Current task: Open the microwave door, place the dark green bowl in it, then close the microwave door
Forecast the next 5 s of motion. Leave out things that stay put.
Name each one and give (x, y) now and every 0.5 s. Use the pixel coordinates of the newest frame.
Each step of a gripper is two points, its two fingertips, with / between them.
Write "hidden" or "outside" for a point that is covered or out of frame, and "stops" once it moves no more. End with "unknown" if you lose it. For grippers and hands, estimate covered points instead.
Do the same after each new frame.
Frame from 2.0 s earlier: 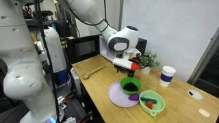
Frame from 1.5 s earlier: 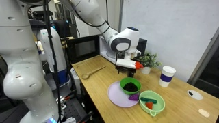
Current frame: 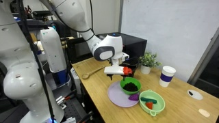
dark green bowl: (130, 86) (130, 86) (130, 86) (130, 86) (130, 86) (133, 86) (135, 85) (135, 81) (131, 77) (123, 72) (115, 67)
gripper: (124, 80)/(112, 80) (125, 80)/(114, 81) (125, 81)/(114, 83) (127, 83)/(117, 84) (127, 85)/(120, 86) (125, 85)/(124, 86) (126, 85)/(125, 85) (127, 82)/(126, 82) (124, 78)/(123, 78) (116, 72)/(115, 72) (107, 66)/(106, 67)

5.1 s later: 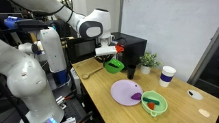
dark green bowl: (114, 66) (104, 62) (99, 58) (97, 56) stops
gripper: (105, 66)/(104, 66) (95, 62)/(95, 62) (91, 59)/(91, 59) (90, 58)/(90, 58) (89, 58)/(88, 58) (88, 59)/(88, 59) (90, 60)/(90, 60) stops

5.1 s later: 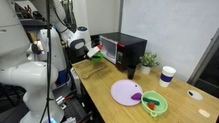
dark green bowl: (96, 57) (96, 57) (99, 56) (102, 56) (104, 56) (105, 54) (106, 53) (108, 52) stops
gripper: (91, 60)/(91, 60) (91, 60)/(91, 60) (94, 58)/(93, 59) (98, 59)/(97, 59) (99, 59)/(99, 60) (99, 57)/(99, 58) (100, 56)/(100, 56) (103, 54)/(103, 55) (104, 55)/(104, 55) stops

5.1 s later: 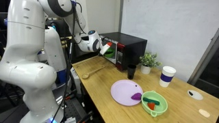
gripper: (105, 56)/(104, 56) (106, 55)/(106, 55) (107, 53)/(105, 56) (108, 50)/(104, 55) (108, 47)/(103, 53) (103, 46)/(98, 51) (99, 48)/(94, 53) (102, 52)/(97, 57) (101, 53)/(96, 58) (99, 55)/(93, 59) (98, 57)/(93, 62)

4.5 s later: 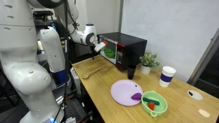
gripper: (99, 55)/(94, 59) (98, 57)/(93, 62) (99, 58)/(94, 62) (100, 59)/(96, 63) (102, 59)/(98, 63) (104, 56)/(100, 62) (105, 55)/(102, 61) (101, 56)/(98, 62) (100, 53)/(96, 58) (100, 49)/(95, 53) (101, 44)/(94, 47)

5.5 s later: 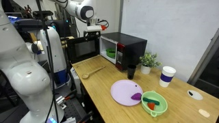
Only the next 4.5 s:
gripper: (97, 41)/(88, 42) (96, 39)/(87, 40) (95, 38)/(85, 39) (90, 34)/(81, 34) (86, 31)/(77, 31) (82, 29)/(74, 29) (81, 31)/(72, 31) (80, 32)/(72, 33) (79, 35)/(72, 37) (80, 38)/(73, 40)

